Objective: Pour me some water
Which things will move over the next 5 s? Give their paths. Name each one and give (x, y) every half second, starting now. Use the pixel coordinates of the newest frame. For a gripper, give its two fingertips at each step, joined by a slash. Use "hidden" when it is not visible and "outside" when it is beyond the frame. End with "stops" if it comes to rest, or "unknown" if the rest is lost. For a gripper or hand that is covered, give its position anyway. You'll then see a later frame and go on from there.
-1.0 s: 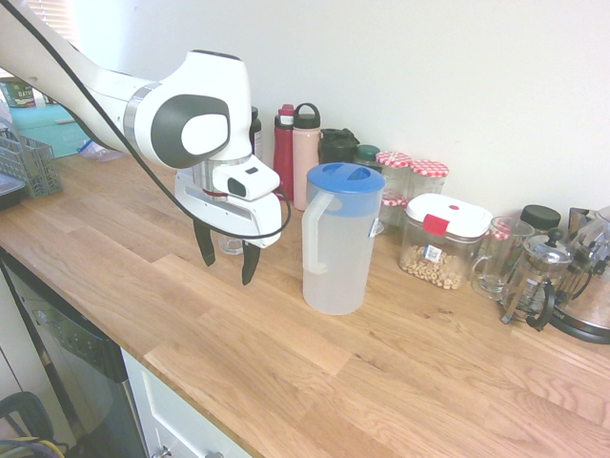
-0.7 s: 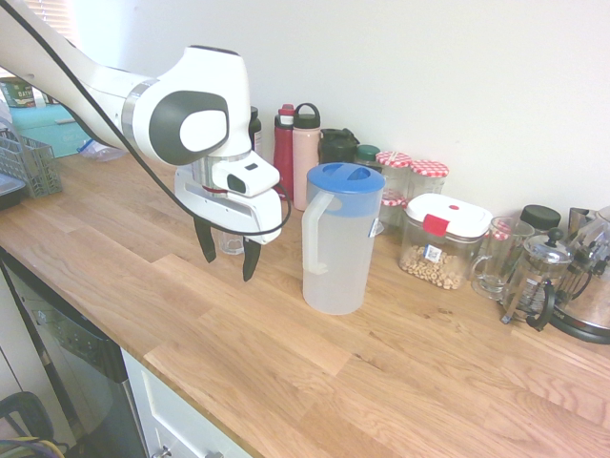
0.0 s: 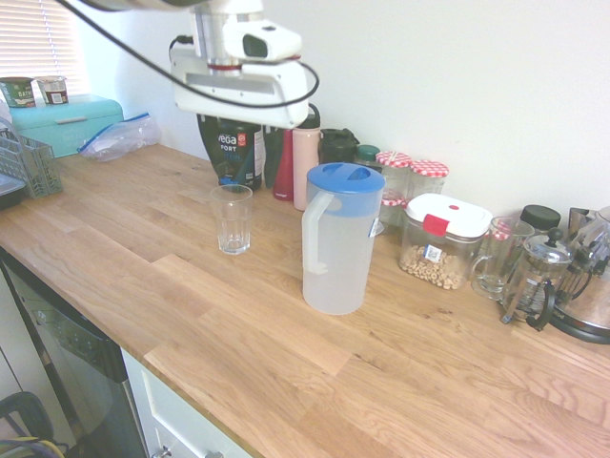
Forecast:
translucent pitcher with blue lid: (340, 238) (340, 238) (340, 238) (340, 238) (340, 238) (340, 237) (336, 231) (303, 194) (265, 189) (239, 206) (239, 216)
gripper: (274, 179)/(230, 168) (333, 183)/(282, 170) (343, 232)/(296, 216) (344, 232)/(301, 217) (333, 225)/(305, 216) (326, 223)/(315, 220) (328, 216)/(322, 214) (304, 158)/(297, 157) (258, 150)/(251, 152) (232, 164)/(226, 167) (244, 168)/(238, 171)

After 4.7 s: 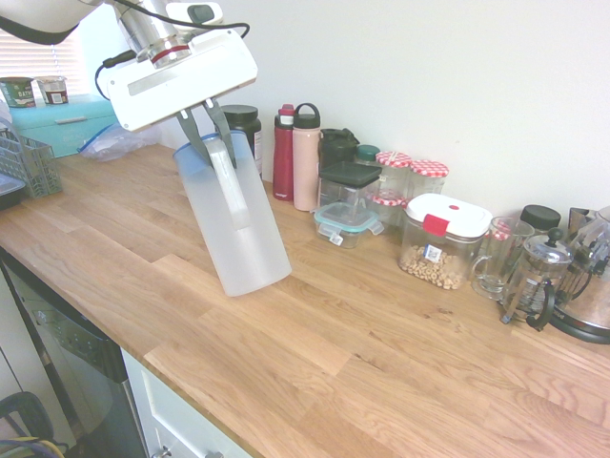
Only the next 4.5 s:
translucent pitcher with blue lid: (233, 213) (243, 218) (251, 220) (258, 221) (275, 221) (299, 218) (324, 215) (335, 222) (343, 231) (352, 239)
gripper: (232, 163)/(226, 166) (245, 169)/(240, 172) (249, 166)/(244, 170) (256, 165)/(252, 168) (261, 164)/(257, 168) (275, 142)/(269, 145) (344, 174)/(337, 175) (340, 208)/(334, 207) (347, 221)/(341, 220) (348, 229)/(342, 228)

